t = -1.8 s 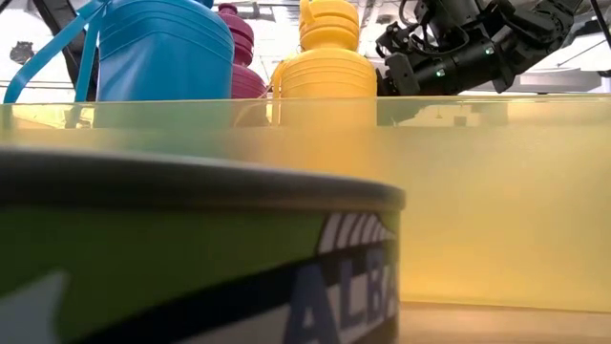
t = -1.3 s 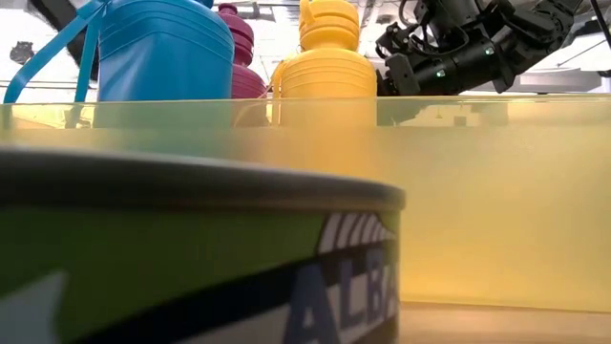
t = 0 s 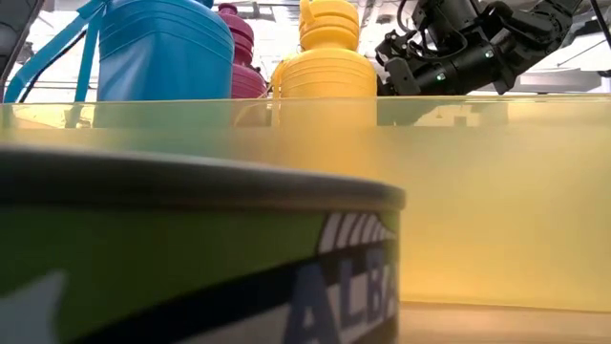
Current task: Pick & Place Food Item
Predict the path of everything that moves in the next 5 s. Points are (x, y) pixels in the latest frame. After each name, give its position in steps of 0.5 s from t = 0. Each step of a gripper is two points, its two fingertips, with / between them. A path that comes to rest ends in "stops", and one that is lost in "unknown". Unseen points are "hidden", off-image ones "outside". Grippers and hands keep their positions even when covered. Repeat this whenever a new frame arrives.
robot's left gripper: (266, 177)/(282, 166) (262, 192)/(279, 186) (267, 194)/(278, 192) (270, 191)/(276, 192) (272, 141)/(278, 140) (231, 118)/(236, 114) (179, 158)/(188, 157) (177, 169)/(192, 165) (209, 143)/(222, 139) (261, 149)/(267, 146) (277, 101)/(281, 91)

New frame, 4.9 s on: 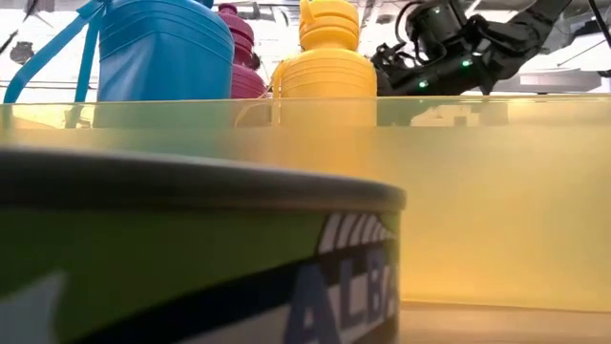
robot's left gripper: (278, 116)/(282, 108) (240, 97)/(240, 82) (215, 111)/(213, 96) (211, 118)/(211, 103) (211, 118)/(211, 103) (210, 122)/(211, 107) (209, 124)/(211, 109) (209, 125)/(210, 112) stops
robot's right gripper: (336, 125)/(346, 130) (327, 128)/(335, 137) (308, 155)/(317, 159) (302, 140)/(311, 144) (319, 178)/(328, 180) (319, 198)/(326, 198) (317, 187)/(321, 187) (262, 123)/(266, 130) (223, 47)/(228, 56) outside (268, 40)/(272, 50)

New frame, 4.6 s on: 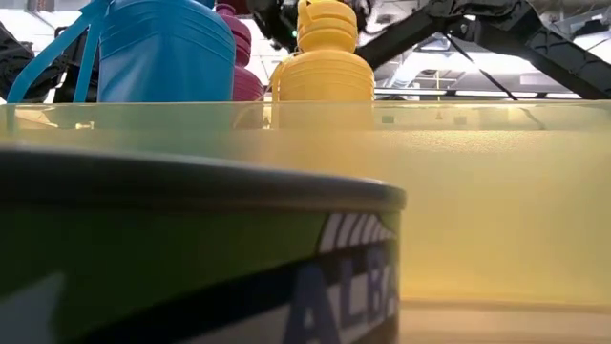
robot's left gripper: (207, 126)/(208, 113) (207, 128)/(208, 115) (208, 129)/(211, 116) (218, 139)/(223, 132) (224, 165)/(232, 162) (215, 177)/(222, 176) (216, 196)/(221, 198) (227, 162)/(233, 163) (258, 106)/(263, 96) (285, 104)/(288, 95) (286, 104)/(289, 95)
robot's right gripper: outside (279, 53)/(284, 63) (357, 98)/(367, 102) (413, 137)/(426, 138) (426, 150)/(445, 148) (425, 150)/(444, 148) (425, 150)/(443, 147) (421, 147)/(438, 146) (356, 79)/(361, 97) (313, 79)/(314, 109) (286, 80)/(285, 113)

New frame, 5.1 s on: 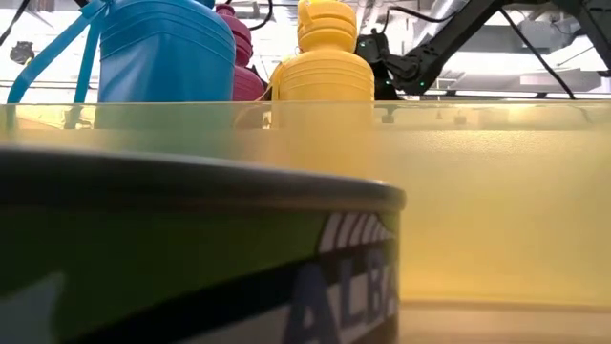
robot's left gripper: (286, 103)/(289, 95) (278, 108)/(280, 100) (234, 102)/(241, 96) (231, 129)/(238, 128) (208, 167)/(220, 172) (195, 159)/(208, 166) (191, 161)/(205, 167) (187, 166)/(202, 169) (182, 197)/(198, 198) (195, 175)/(207, 176) (250, 106)/(256, 97)
robot's right gripper: (282, 78)/(281, 111) (276, 81)/(275, 107) (284, 80)/(285, 104) (370, 114)/(378, 117) (426, 137)/(435, 133) (442, 185)/(450, 185) (432, 176)/(441, 175) (418, 130)/(427, 132) (414, 125)/(420, 128) (409, 123)/(417, 126) (363, 97)/(369, 109)

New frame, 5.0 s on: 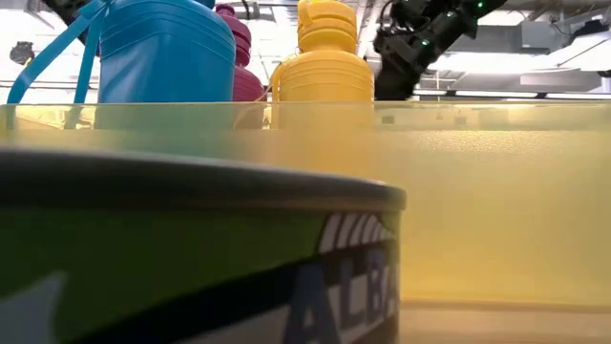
red food item: hidden (260, 63) (262, 63) (271, 66) (309, 81) (348, 97) (378, 109) hidden hidden hidden hidden
robot's left gripper: (250, 106)/(256, 97) (265, 71)/(266, 58) (279, 73)/(279, 60) (293, 76)/(295, 63) (291, 79)/(292, 65) (250, 97)/(253, 88) (234, 138)/(243, 140) (225, 163)/(232, 171) (226, 155)/(227, 168) (227, 170)/(224, 180) (230, 172)/(229, 178)
robot's right gripper: (363, 97)/(369, 109) (312, 52)/(312, 77) (287, 46)/(285, 71) (280, 48)/(278, 73) (278, 53)/(277, 72) (303, 70)/(304, 84) (399, 122)/(403, 123) (444, 155)/(447, 154) (444, 180)/(448, 182) (440, 173)/(442, 174) (439, 173)/(442, 174)

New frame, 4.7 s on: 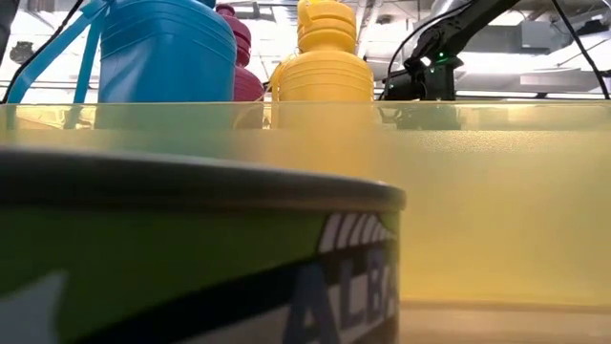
orange food item: hidden hidden hidden hidden (284, 99) (278, 70) (276, 52) (282, 54) (281, 57) hidden hidden
robot's left gripper: (230, 170)/(226, 179) (228, 179)/(227, 184) (225, 179)/(225, 180) (255, 114)/(255, 114) (272, 95)/(272, 95) (270, 42)/(270, 42) (276, 36)/(276, 36) (281, 41)/(282, 41) (272, 50)/(274, 47) (246, 85)/(249, 79) (247, 103)/(251, 98)
robot's right gripper: (440, 173)/(442, 174) (440, 173)/(442, 174) (440, 173)/(442, 175) (431, 172)/(435, 173) (360, 84)/(365, 94) (304, 38)/(308, 54) (293, 41)/(298, 59) (290, 44)/(296, 55) (297, 58)/(297, 58) (366, 85)/(367, 85) (432, 128)/(432, 128)

